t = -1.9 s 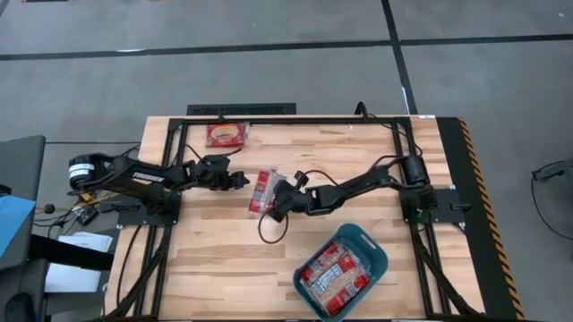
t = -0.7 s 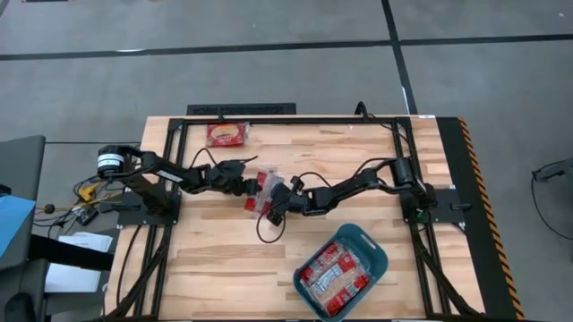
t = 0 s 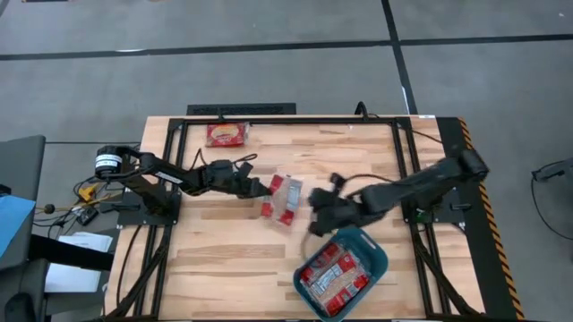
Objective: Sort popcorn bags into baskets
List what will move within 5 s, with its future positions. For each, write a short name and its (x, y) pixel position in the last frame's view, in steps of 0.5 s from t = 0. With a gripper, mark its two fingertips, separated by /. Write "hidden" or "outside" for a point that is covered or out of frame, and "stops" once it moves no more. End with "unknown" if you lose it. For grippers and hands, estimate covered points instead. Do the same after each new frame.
red and clear popcorn bag: (281, 199) (311, 233) (331, 267) (330, 272) stops
robot's left gripper: (272, 193)/(272, 193) (299, 222)/(299, 222) (325, 255)/(325, 255) (325, 258)/(325, 259) (327, 260)/(330, 265) (315, 254)/(316, 259) (252, 152)/(256, 156) (230, 134)/(230, 134) (230, 156)/(230, 156) (236, 153)/(236, 153) (224, 138)/(224, 138)
robot's right gripper: (306, 199)/(307, 198) (355, 188)/(357, 187) (359, 190)/(360, 189) (360, 190)/(360, 189) (359, 190)/(361, 189) (358, 193)/(359, 191) (352, 193)/(354, 192) (347, 186)/(349, 184) stops

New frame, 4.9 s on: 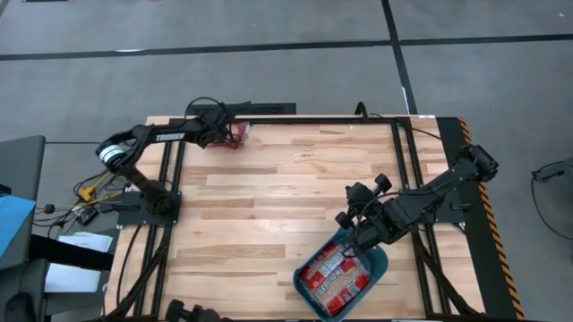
red and yellow popcorn bag: (226, 135) (252, 164) (265, 184) (278, 205) (277, 202) (275, 199) (274, 201) (277, 202) (294, 223) (315, 252) (329, 272)
robot's left gripper: (223, 133)/(223, 133) (244, 175)/(244, 175) (288, 187)/(288, 187) (266, 170)/(267, 170) (259, 176)/(263, 179) (261, 182)/(265, 184) (273, 196)/(277, 197) (276, 198)/(276, 198) (288, 207)/(288, 207) (313, 242)/(313, 242) (329, 262)/(329, 262)
robot's right gripper: (345, 187)/(347, 186) (346, 187)/(346, 186) (330, 195)/(331, 195) (297, 206)/(297, 206) (296, 207)/(296, 207) (294, 198)/(294, 198) (293, 197)/(293, 197) (291, 197)/(292, 196) (329, 200)/(329, 199) (339, 202)/(339, 201) (339, 202)/(340, 201)

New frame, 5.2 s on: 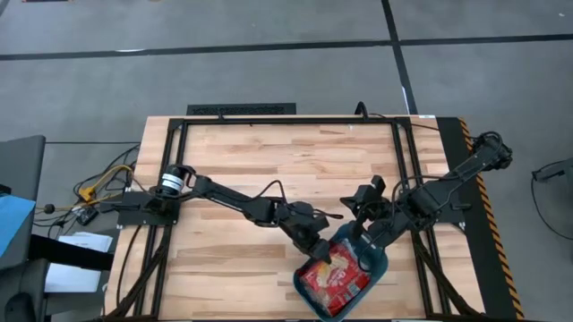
robot's left gripper: (332, 263)/(332, 263) (330, 264)/(332, 267) (317, 256)/(319, 258) (282, 216)/(282, 217) (236, 171)/(234, 174) (236, 187)/(234, 189) (223, 190)/(221, 192) (192, 176)/(190, 178) (210, 174)/(208, 176) (220, 190)/(219, 192) (219, 194)/(219, 196)
robot's right gripper: (340, 201)/(340, 201) (339, 202)/(340, 201) (329, 216)/(330, 215) (313, 233)/(314, 230) (342, 202)/(342, 200) (360, 171)/(360, 168) (372, 172)/(371, 170) (370, 171)/(369, 170) (369, 172)/(369, 171) (364, 175)/(364, 173) (359, 168)/(359, 166)

